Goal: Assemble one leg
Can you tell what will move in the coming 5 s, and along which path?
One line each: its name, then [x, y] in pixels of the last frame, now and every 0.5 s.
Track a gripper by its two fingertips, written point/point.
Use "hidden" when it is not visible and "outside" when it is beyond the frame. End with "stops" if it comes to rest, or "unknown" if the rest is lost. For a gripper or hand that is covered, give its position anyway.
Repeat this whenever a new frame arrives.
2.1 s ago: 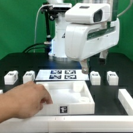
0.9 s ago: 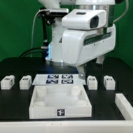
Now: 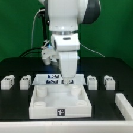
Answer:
white square tabletop: [60, 101] [60, 101] [61, 102] [62, 102] [73, 105] [90, 109] [95, 109] stops
gripper: [66, 84]/[63, 76] [60, 95]/[58, 85] [60, 91]/[59, 88] [59, 90]/[59, 89] [65, 92]/[65, 91] [84, 97]/[83, 96] [90, 97]/[90, 96] [91, 100]/[89, 94] [91, 102]/[88, 92] [96, 88]/[96, 80] [102, 83]/[110, 76]

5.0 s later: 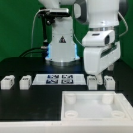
white table leg with tags: [109, 82] [109, 82] [109, 82] [109, 82] [109, 82] [110, 82] [112, 82] [112, 82] [112, 71] [113, 63] [114, 62]
gripper: [102, 83]/[110, 76] [102, 82]/[118, 77] [105, 80]/[123, 77] [104, 78]/[122, 76] [105, 80]/[123, 78] [104, 83]/[121, 81] [108, 83]/[117, 82] [109, 82]/[117, 82] [109, 70]/[117, 69] [109, 62]/[118, 61] [109, 60]/[119, 58]

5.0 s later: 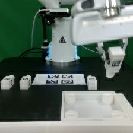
white table leg with tags: [114, 62] [118, 56] [119, 68] [120, 80] [121, 92] [120, 99] [120, 101] stops
gripper: [109, 60]/[119, 58] [112, 52]/[124, 50] [113, 64]/[125, 62] [116, 82]/[129, 80] [115, 89]/[126, 86] [112, 96]/[124, 94] [113, 98]/[125, 96] [108, 100]/[129, 96] [106, 100]/[131, 95] [107, 89]/outside [111, 92]/outside

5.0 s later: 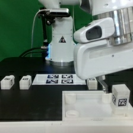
gripper: [111, 92]/outside [106, 94]/[132, 86] [103, 97]/[130, 90] [110, 95]/[123, 92] [113, 94]/[125, 95] [118, 93]/[126, 98] [112, 93]/[131, 99] [108, 97]/outside [109, 101]/[131, 96] [112, 99]/[126, 99] [113, 97]/[121, 102]

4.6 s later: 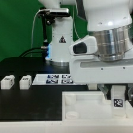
gripper: [112, 99]/[125, 100] [114, 97]/[120, 102] [112, 96]/[125, 103] [105, 97]/[132, 99] [106, 101]/[132, 97] [114, 99]/[127, 99] [117, 98]/[124, 102] [114, 97]/[128, 104] [108, 99]/outside [104, 102]/[131, 97] [113, 100]/[126, 100]

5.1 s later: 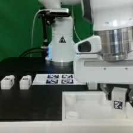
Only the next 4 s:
gripper: [114, 100]/[127, 101] [116, 98]/[124, 102] [122, 98]/[122, 103] [124, 96]/[121, 106] [117, 92]/[128, 104] [110, 94]/outside [113, 98]/[130, 102] [119, 98]/[126, 103] [123, 98]/[124, 104]

